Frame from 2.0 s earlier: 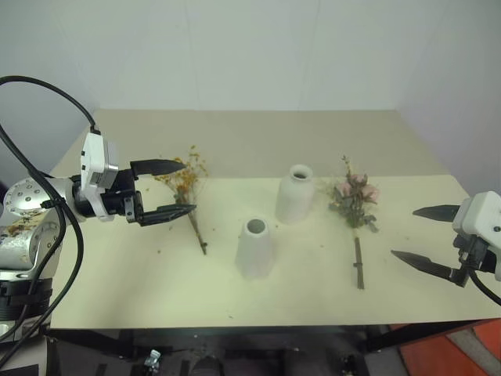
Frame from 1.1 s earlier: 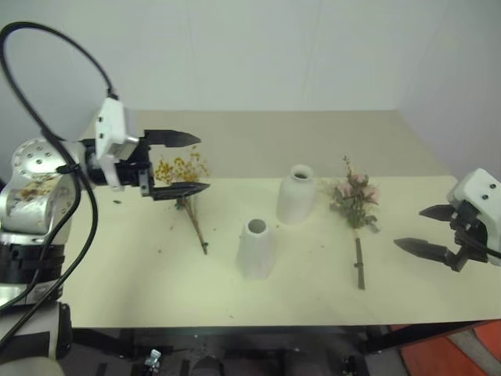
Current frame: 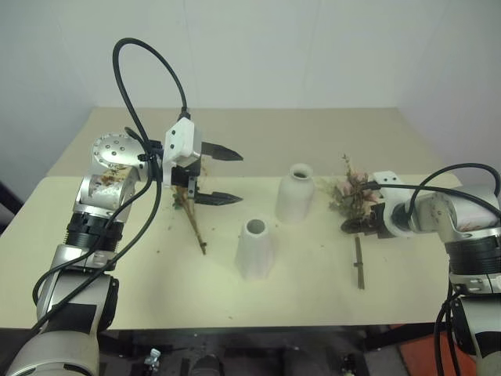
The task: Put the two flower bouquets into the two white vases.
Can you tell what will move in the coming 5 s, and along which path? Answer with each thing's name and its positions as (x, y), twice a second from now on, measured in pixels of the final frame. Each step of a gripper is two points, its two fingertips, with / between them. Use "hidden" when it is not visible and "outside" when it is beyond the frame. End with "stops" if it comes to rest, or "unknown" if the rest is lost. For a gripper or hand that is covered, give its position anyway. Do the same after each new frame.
pink rose bouquet: (355, 208) (355, 208) (347, 210) (395, 43) (406, 31) (362, 42) (334, 65) (326, 80) (322, 93) (306, 118) (304, 133)
left gripper: (243, 159)/(243, 199) (243, 157)/(243, 198) (243, 157)/(243, 198) (233, 155)/(236, 195) (229, 159)/(236, 196) (229, 168)/(236, 204) (229, 169)/(236, 205) (228, 169)/(236, 205) (227, 170)/(235, 206) (226, 170)/(234, 206) (223, 170)/(232, 205)
right gripper: (356, 202)/(341, 227) (356, 210)/(345, 230) (352, 223)/(350, 229) (386, 86)/(382, 89) (390, 55)/(384, 56) (341, 80)/(335, 81) (316, 115)/(310, 116) (311, 130)/(298, 134) (309, 141)/(284, 151) (304, 149)/(273, 165) (310, 151)/(280, 172)

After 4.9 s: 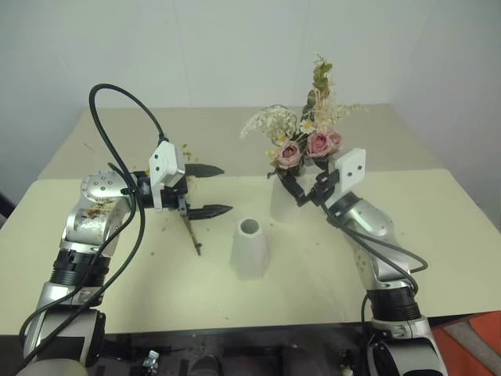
pink rose bouquet: (304, 133) (303, 134) (306, 135) (312, 137) stops
yellow flower bouquet: (186, 190) (186, 190) (186, 190) (186, 190) (186, 190) (186, 178) (186, 117) (186, 56) (190, 43) (208, 65) (221, 80)
left gripper: (225, 172)/(233, 208) (215, 160)/(229, 193) (200, 184)/(217, 195) (187, 203)/(207, 204) (187, 210)/(208, 209) (191, 208)/(209, 206) (200, 157)/(213, 158) (210, 107)/(216, 110) (221, 101)/(225, 105) (240, 129)/(243, 133) (252, 146)/(255, 149)
right gripper: (307, 152)/(276, 171) (323, 146)/(294, 175) (336, 171)/(317, 209) (337, 179)/(326, 222) (325, 186)/(316, 228) (324, 192)/(314, 234) (329, 193)/(319, 235) (335, 193)/(323, 235) (339, 200)/(325, 240) (342, 205)/(325, 242) (344, 207)/(325, 241)

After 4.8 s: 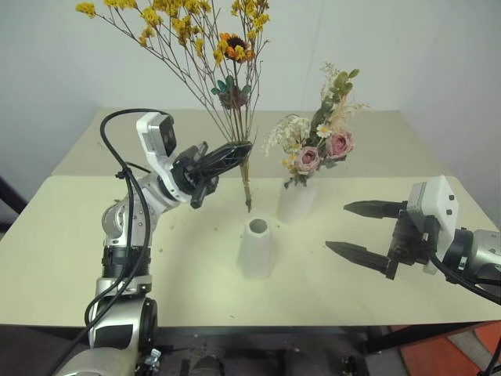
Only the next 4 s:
yellow flower bouquet: (218, 76) (227, 85) (236, 96) (245, 106) (253, 122) (271, 150) (267, 175) (258, 183) (258, 183)
left gripper: (250, 142)/(253, 145) (256, 152)/(259, 156) (260, 164)/(263, 167) (263, 176)/(267, 180) (267, 191)/(270, 195) (272, 187)/(270, 207) (256, 189)/(254, 219) (219, 186)/(223, 217) (177, 171)/(189, 205)
right gripper: (343, 208)/(325, 242) (345, 206)/(326, 240) (345, 206)/(325, 240) (343, 207)/(322, 242) (342, 207)/(321, 242) (342, 206)/(321, 242) (339, 207)/(320, 244) (362, 211)/(343, 249) (402, 215)/(383, 255)

